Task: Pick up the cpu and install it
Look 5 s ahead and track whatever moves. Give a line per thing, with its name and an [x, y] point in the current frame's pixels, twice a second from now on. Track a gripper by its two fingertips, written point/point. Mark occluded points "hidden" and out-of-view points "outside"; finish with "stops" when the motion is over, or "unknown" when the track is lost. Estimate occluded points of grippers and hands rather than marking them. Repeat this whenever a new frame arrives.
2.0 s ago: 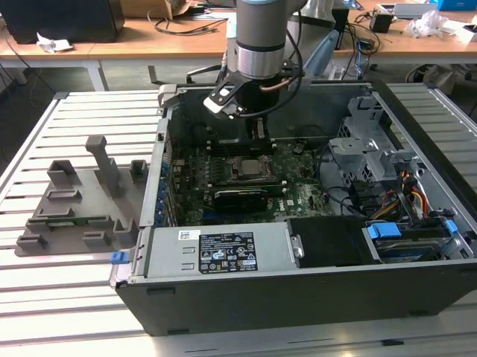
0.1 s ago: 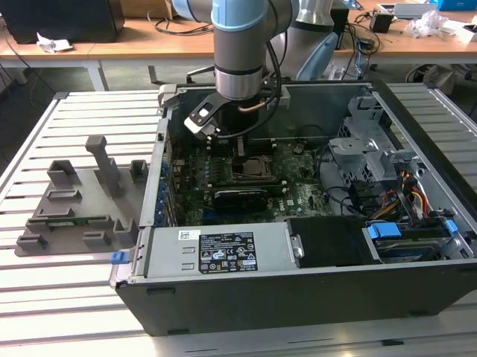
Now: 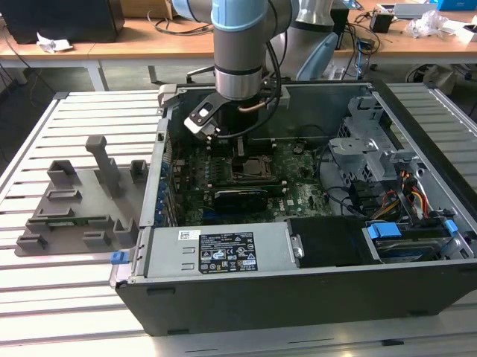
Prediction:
gripper: [238, 173]/[238, 173] [238, 173]/[238, 173] [246, 173]/[246, 173] [250, 169]/[250, 169] [250, 161]/[250, 161] [251, 149]/[250, 149] [250, 140]/[250, 140] stops

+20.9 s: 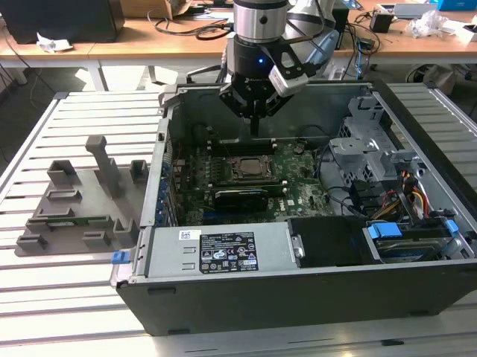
gripper: [254, 135]/[254, 135] [255, 130]/[254, 130] [255, 130]/[254, 130] [251, 130]/[251, 130] [246, 130]/[245, 130] [242, 130]/[242, 130] [239, 130]/[239, 130] [236, 131]/[236, 131] [232, 131]/[232, 131] [227, 131]/[227, 131] [225, 131]/[225, 131]

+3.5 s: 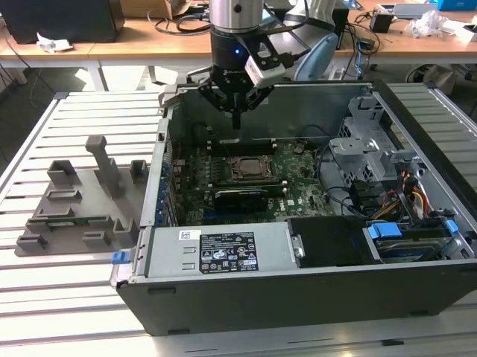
gripper: [236, 131]/[236, 131] [232, 131]/[232, 131] [227, 131]/[227, 131] [225, 131]/[225, 131] [225, 131]/[224, 131] [224, 131]/[224, 131] [219, 132]/[219, 132] [217, 134]/[216, 134] [216, 134]/[216, 134] stops

